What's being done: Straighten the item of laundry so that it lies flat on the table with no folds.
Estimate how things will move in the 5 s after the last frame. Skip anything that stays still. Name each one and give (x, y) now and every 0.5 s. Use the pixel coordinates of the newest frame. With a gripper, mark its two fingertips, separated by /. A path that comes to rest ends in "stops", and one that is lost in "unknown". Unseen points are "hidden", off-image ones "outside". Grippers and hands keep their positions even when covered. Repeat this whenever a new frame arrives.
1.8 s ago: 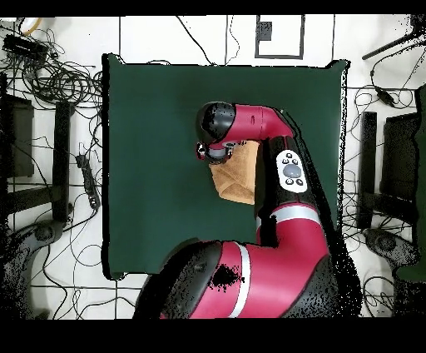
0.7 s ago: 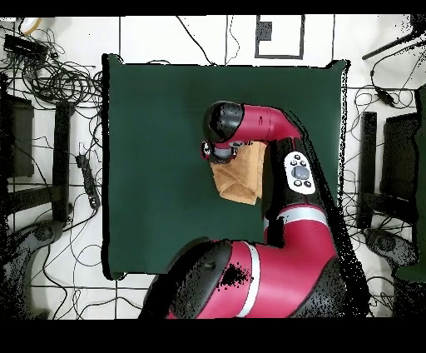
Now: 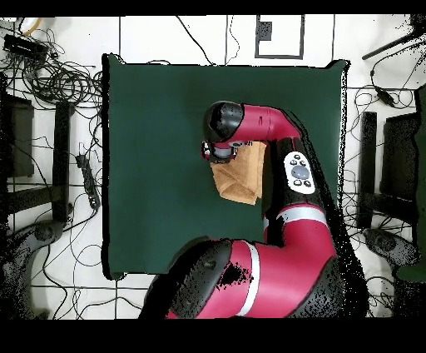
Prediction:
gripper: (213, 162)/(226, 162) (213, 162)/(226, 162) (213, 162)/(226, 162) (213, 162)/(225, 162) (218, 162)/(222, 162) (220, 162)/(220, 162) (220, 162)/(220, 162) (220, 162)/(220, 162) (220, 162)/(220, 162) (222, 162)/(222, 162) (225, 162)/(225, 162)

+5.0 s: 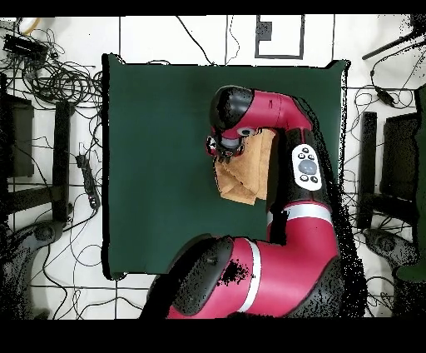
tan towel: (243, 164) (246, 160) (247, 151) (246, 142) (247, 140) (248, 137) (249, 135) (249, 134) (249, 134) (246, 132) (242, 131)
gripper: (225, 162)/(225, 162) (230, 159)/(230, 159) (238, 149)/(239, 149) (247, 140)/(247, 140) (252, 135)/(253, 135) (255, 130)/(255, 130) (255, 128)/(255, 128) (255, 128)/(255, 128) (256, 126)/(256, 127) (249, 125)/(263, 128) (247, 123)/(263, 127)

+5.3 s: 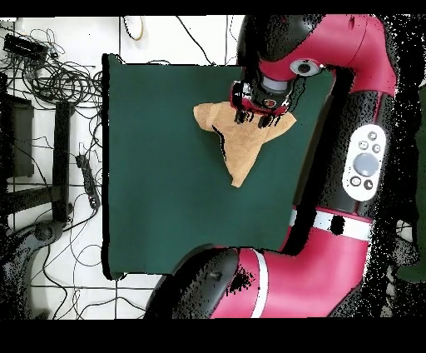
gripper: (247, 122)/(264, 125) (249, 118)/(265, 122) (245, 125)/(259, 129) (233, 141)/(246, 144) (232, 142)/(245, 144) (235, 133)/(248, 136) (234, 133)/(247, 135) (233, 134)/(246, 137) (234, 136)/(247, 139) (236, 142)/(248, 144) (234, 143)/(246, 144)

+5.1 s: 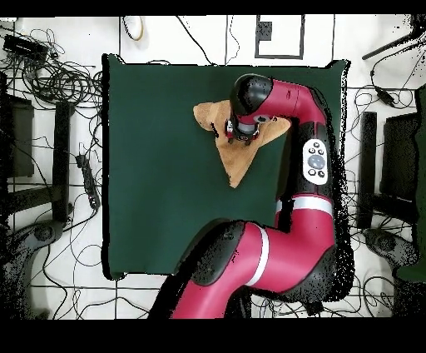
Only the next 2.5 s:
tan towel: (240, 131) (240, 136) (240, 141) stops
gripper: (234, 143)/(246, 145) (233, 151)/(246, 153) (235, 180)/(248, 181) (239, 195)/(252, 197) (244, 198)/(257, 200) (250, 183)/(264, 185)

